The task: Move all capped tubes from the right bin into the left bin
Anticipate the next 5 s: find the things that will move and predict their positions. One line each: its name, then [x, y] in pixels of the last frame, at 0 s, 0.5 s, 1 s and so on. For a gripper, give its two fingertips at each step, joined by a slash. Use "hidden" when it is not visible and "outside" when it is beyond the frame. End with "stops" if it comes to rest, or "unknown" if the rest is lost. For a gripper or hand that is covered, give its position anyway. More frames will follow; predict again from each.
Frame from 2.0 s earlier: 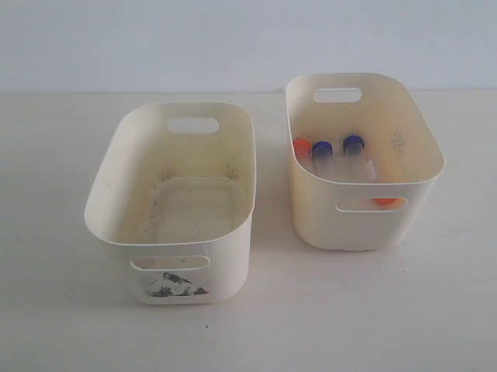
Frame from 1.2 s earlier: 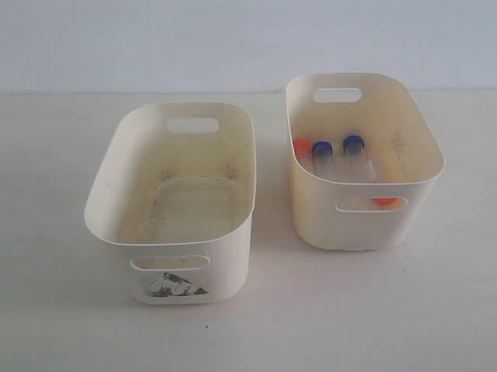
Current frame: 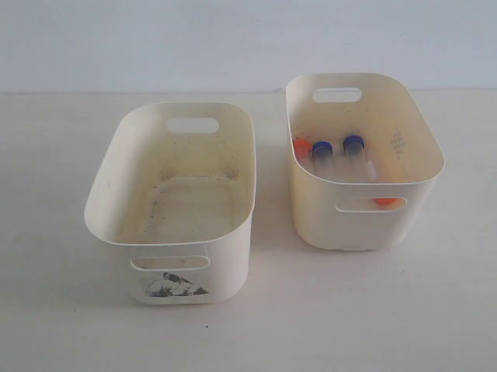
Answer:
robot's right gripper: outside outside outside [457, 43]/[457, 43] [393, 27]/[394, 27] [349, 114]/[349, 114] [350, 157]/[350, 157] [335, 175]/[335, 175] [330, 164]/[339, 165] [318, 164]/[341, 166] [316, 178]/[336, 180]

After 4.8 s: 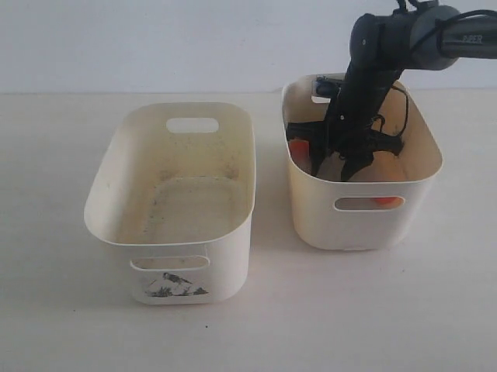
blue-capped clear tube: [328, 169] [333, 167] [324, 86] [269, 141] [214, 197] [205, 204] stops
robot's right gripper: [310, 174]/[340, 178] [317, 178]/[338, 180] [306, 87]/[328, 91] [193, 92]/[217, 92] [196, 107]/[202, 106] [270, 86]/[271, 86] [328, 83]/[328, 83] [347, 118]/[347, 118] [343, 161]/[343, 161] [335, 169]/[335, 169] [331, 166]/[331, 166]

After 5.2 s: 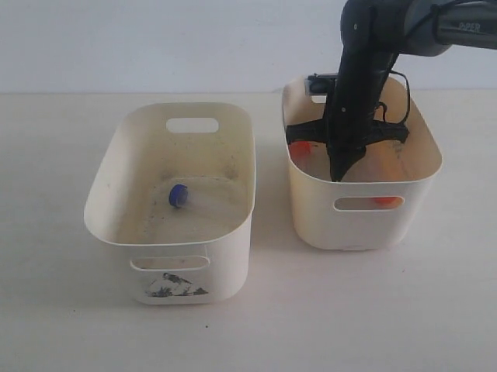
blue-capped clear tube: [205, 204] [205, 204] [205, 204] [205, 204] [205, 204] [205, 204] [205, 204] [202, 208] [190, 229] [177, 250] [169, 262]
blue-capped clear tube: [357, 164] [357, 164] [357, 164] [356, 164] [347, 166] [286, 171] [225, 175] [180, 180] [198, 185] [216, 191] [227, 194]
robot's right gripper: [331, 176]/[332, 176] [343, 173]/[344, 173] [331, 163]/[368, 157] [332, 182]/[368, 176] [336, 180]/[357, 179] [346, 132]/[369, 131] [163, 125]/[189, 121] [172, 147]/[193, 139] [259, 87]/[259, 87] [336, 88]/[336, 88] [337, 135]/[337, 135]

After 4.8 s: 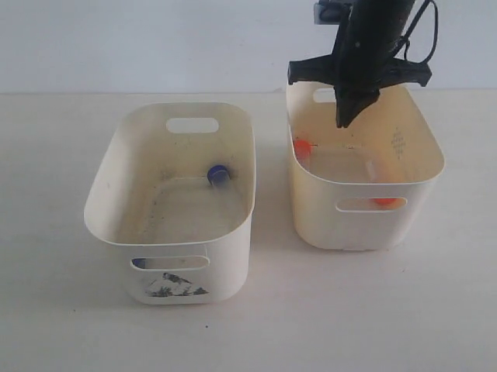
robot's right gripper: [338, 122]/[338, 122] [346, 138]/[347, 138] [343, 152]/[344, 152] [340, 172]/[340, 172] [328, 182]/[328, 182] [321, 173]/[321, 174] [307, 156]/[318, 158] [289, 150]/[336, 160] [292, 167]/[337, 177] [296, 173]/[316, 180] [296, 174]/[321, 183]

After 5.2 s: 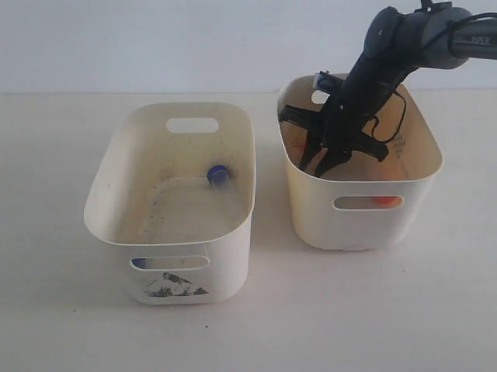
orange-capped clear tube: [308, 168] [308, 168] [308, 168] [308, 168] [313, 167] [322, 157] [295, 87] [204, 157] [184, 220] [184, 233] [181, 239]
robot's right gripper: [302, 174]/[316, 179] [326, 182]/[326, 182] [296, 163]/[327, 171] [291, 165]/[321, 175] [293, 179]/[316, 186] [307, 195]/[327, 198] [291, 91]/[313, 93] [168, 134]/[204, 126] [255, 116]/[256, 116] [331, 97]/[332, 97] [353, 127]/[354, 127]

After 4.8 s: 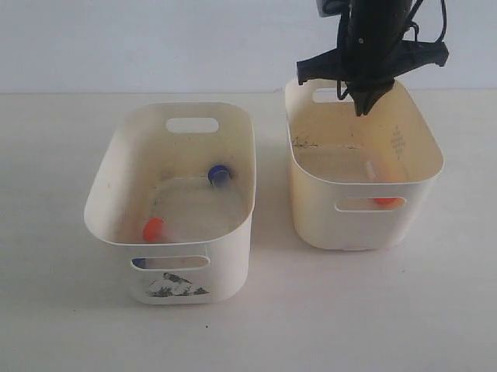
orange-capped clear tube: [183, 235] [177, 244] [174, 248] stops
orange-capped clear tube: [377, 184] [377, 184] [377, 184] [377, 184] [377, 184] [377, 184] [377, 184] [374, 184] [356, 177] [353, 163] [350, 113]
robot's right gripper: [356, 109]/[357, 109] [348, 152]/[349, 152] [356, 176]/[357, 176] [369, 179]/[370, 179] [347, 182]/[401, 166] [335, 181]/[401, 169] [335, 182]/[401, 170] [329, 201]/[394, 192] [343, 205]/[369, 202] [343, 199]/[370, 195] [336, 136]/[366, 132]

